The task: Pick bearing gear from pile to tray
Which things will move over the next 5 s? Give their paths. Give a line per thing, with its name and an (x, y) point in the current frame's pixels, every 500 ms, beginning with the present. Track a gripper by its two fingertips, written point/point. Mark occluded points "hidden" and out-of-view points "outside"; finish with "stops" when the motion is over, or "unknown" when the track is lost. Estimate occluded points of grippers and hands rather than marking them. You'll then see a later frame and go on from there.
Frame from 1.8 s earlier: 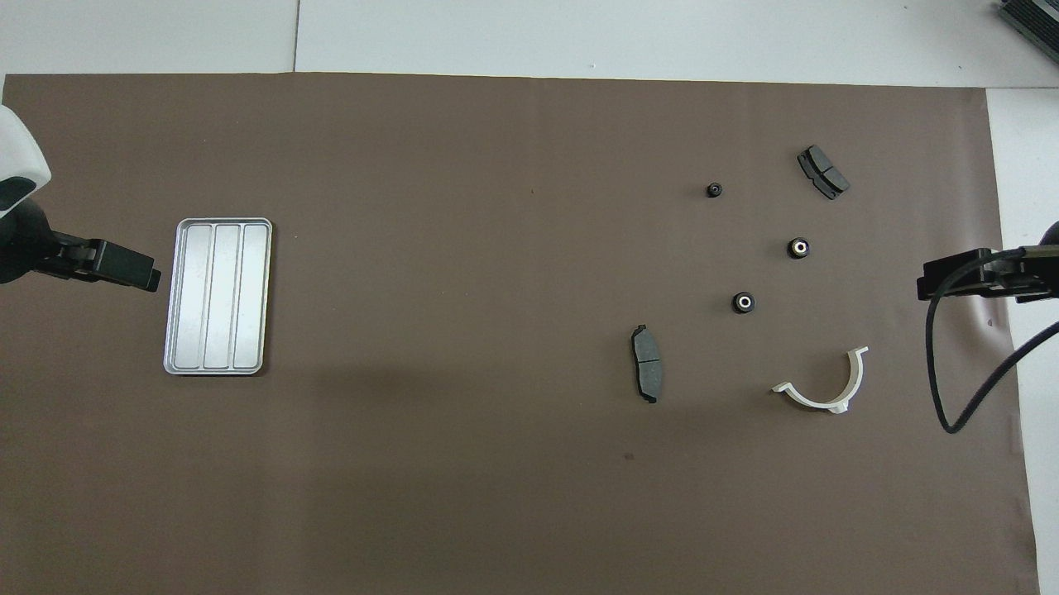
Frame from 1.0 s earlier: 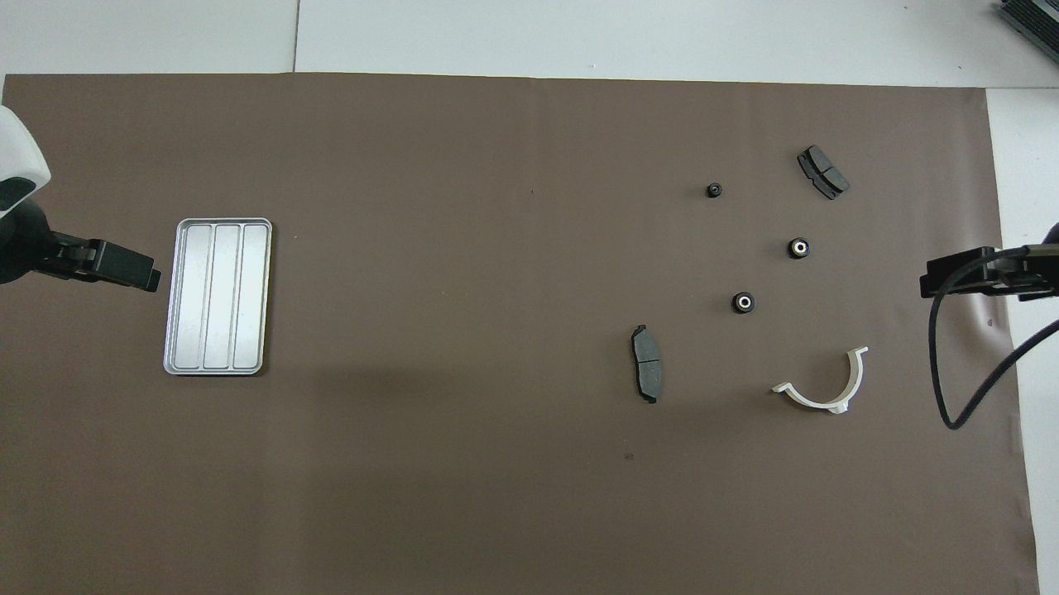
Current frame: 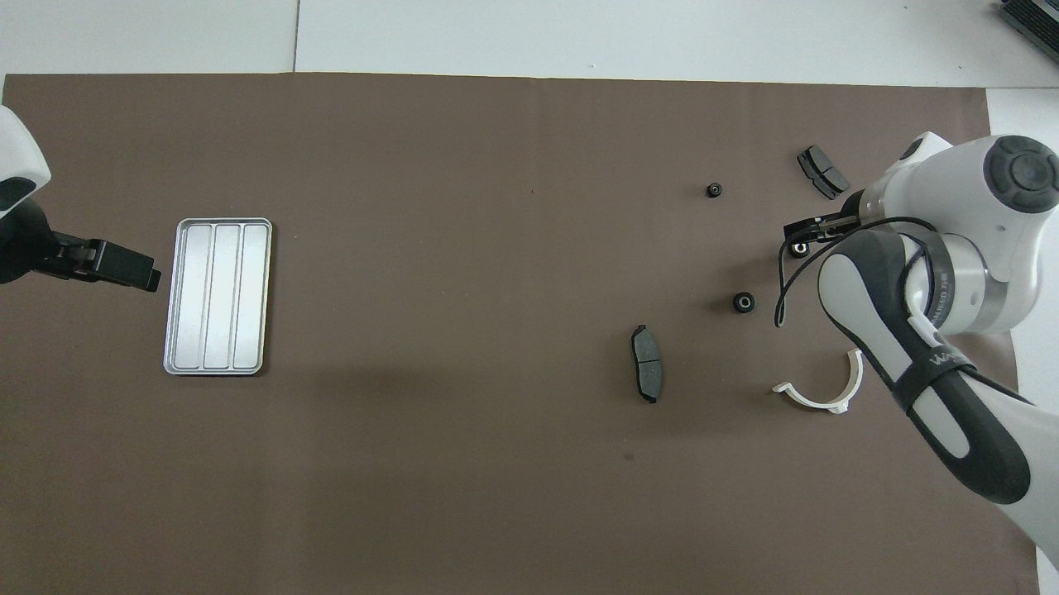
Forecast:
black bearing gear with silver centre: (798, 248) (798, 248) (798, 248) (798, 248) (781, 236) (716, 233) hidden hidden hidden (508, 245) (508, 245)
robot's left gripper: (148, 279)/(65, 268) (148, 279)/(65, 268) (148, 279)/(65, 268) (148, 279)/(65, 268) (148, 279)/(65, 268) (148, 279)/(65, 268) (148, 279)/(65, 268) (148, 279)/(65, 268) (148, 279)/(65, 268) (148, 279)/(65, 268) (170, 281)/(87, 267)
robot's right gripper: (853, 227)/(794, 236) (840, 242)/(784, 251) (828, 244)/(787, 251) (815, 242)/(792, 246) (812, 240)/(791, 242) (741, 227)/(719, 225) (583, 258)/(560, 254) (520, 250)/(499, 245) (525, 243)/(497, 237) (642, 209)/(579, 197) (772, 247)/(710, 258)

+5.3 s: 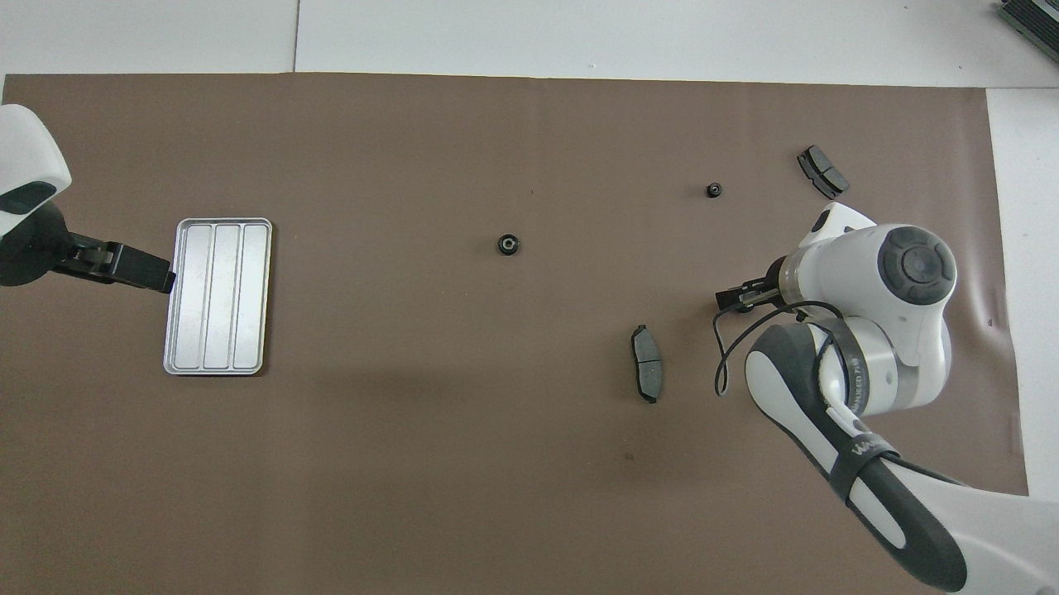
black bearing gear with silver centre: (743, 302) (743, 302) (743, 302) (743, 302) (743, 302) (743, 302) (751, 281) (729, 252) (709, 229) (619, 207) hidden
robot's left gripper: (164, 280)/(80, 266) (261, 257)/(183, 237) (399, 230)/(331, 217) (475, 232)/(413, 226) (523, 222)/(465, 221) (529, 216)/(472, 217) (543, 244)/(489, 245) (523, 240)/(501, 241) (503, 228)/(481, 230) (444, 237)/(420, 239) (343, 258)/(318, 257)
robot's right gripper: (784, 279)/(729, 295) (768, 302)/(727, 315) (761, 303)/(734, 311) (765, 306)/(738, 314) (765, 307)/(738, 314) (756, 310)/(740, 315) (762, 297)/(746, 300) (738, 269)/(720, 268) (723, 245)/(705, 241) (628, 228)/(610, 224) (531, 222)/(515, 219)

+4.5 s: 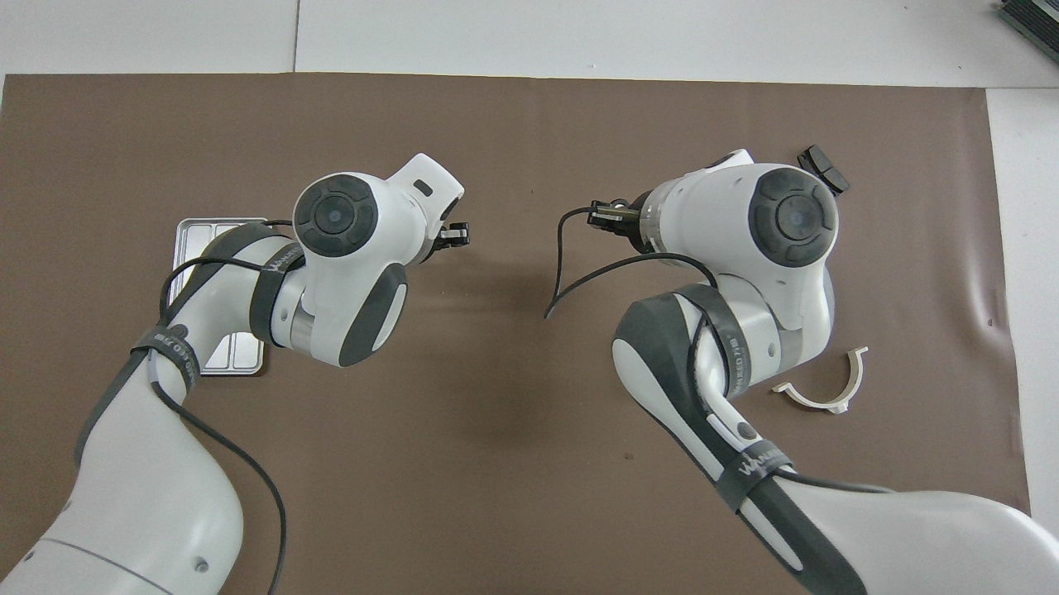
black bearing gear with silver centre: hidden hidden (238, 289) (215, 298) (211, 301) (212, 302) hidden hidden hidden (212, 302) (212, 302)
black bearing gear with silver centre: (619, 207) hidden hidden (510, 226) stops
robot's left gripper: (444, 237)/(421, 239) (343, 258)/(318, 257) (267, 279)/(243, 277) (226, 293)/(202, 293) (210, 303)/(175, 303) (236, 264)/(173, 257) (359, 227)/(296, 218) (466, 194)/(405, 193) (504, 187)/(445, 188) (527, 211)/(471, 213) (528, 212)/(482, 215)
robot's right gripper: (628, 228)/(610, 224) (531, 222)/(515, 219) (523, 232)/(493, 227) (638, 193)/(579, 182) (762, 183)/(704, 185) (750, 195)/(697, 197) (733, 187)/(706, 187) (729, 188)/(703, 189) (723, 188)/(709, 188) (734, 179)/(719, 178) (766, 179)/(750, 177)

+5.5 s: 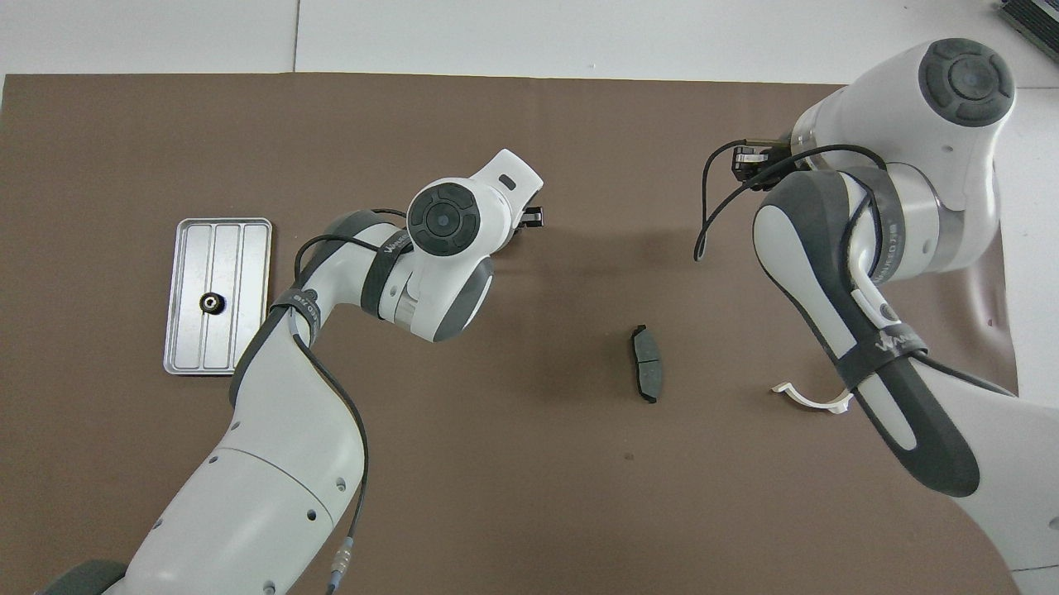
black bearing gear with silver centre: (510, 226) hidden (458, 213) (357, 216) (263, 234) (215, 254) (208, 259) (212, 259) (212, 259) hidden (212, 259)
robot's left gripper: (520, 215)/(488, 217) (513, 214)/(494, 216) (469, 203)/(449, 206) (368, 199)/(347, 201) (269, 227)/(246, 227) (212, 245)/(192, 244) (218, 248)/(199, 248) (221, 234)/(171, 234) (280, 207)/(221, 204) (422, 210)/(361, 215) (493, 191)/(435, 202)
robot's right gripper: (764, 183)/(748, 180) (762, 183)/(746, 181) (740, 184)/(725, 181) (574, 221)/(559, 216) (519, 242)/(506, 238) (546, 229)/(503, 218) (707, 168)/(643, 151) (834, 174)/(763, 160) (981, 210)/(893, 201) (1050, 267)/(958, 260) (1025, 277)/(934, 275)

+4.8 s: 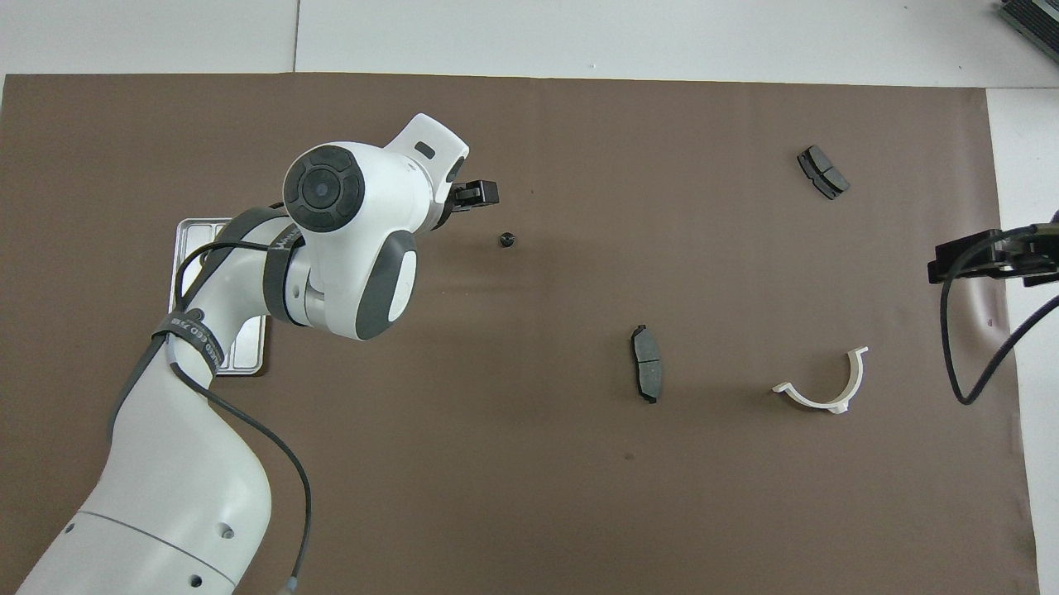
small black gear: (506, 240) (506, 240) (506, 240) hidden hidden hidden hidden (246, 259) (228, 278) (228, 287) (228, 294)
robot's left gripper: (481, 194)/(422, 205) (511, 193)/(465, 201) (520, 207)/(475, 214) (529, 229)/(489, 234) (509, 225)/(495, 227) (458, 201)/(444, 204) (340, 213)/(325, 214) (247, 245)/(232, 245) (225, 274)/(211, 274) (248, 277)/(206, 278) (240, 252)/(182, 249)

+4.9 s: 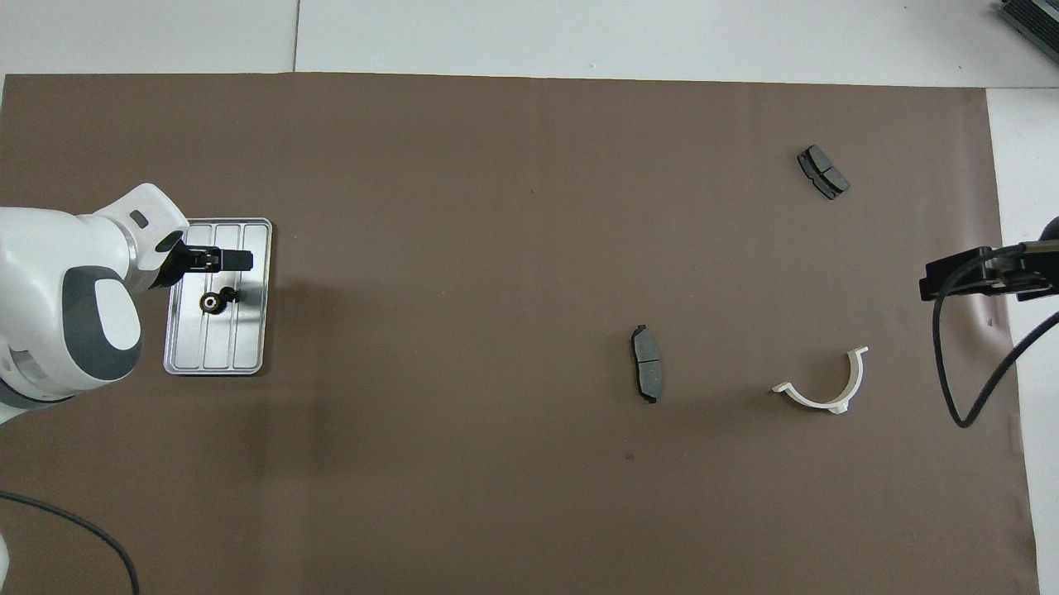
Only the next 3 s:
robot's left gripper: (245, 256)/(188, 255) (185, 239)/(118, 228) (125, 224)/(51, 214) (114, 237)/(39, 224) (118, 268)/(38, 247) (117, 278)/(34, 254) (126, 290)/(44, 268)

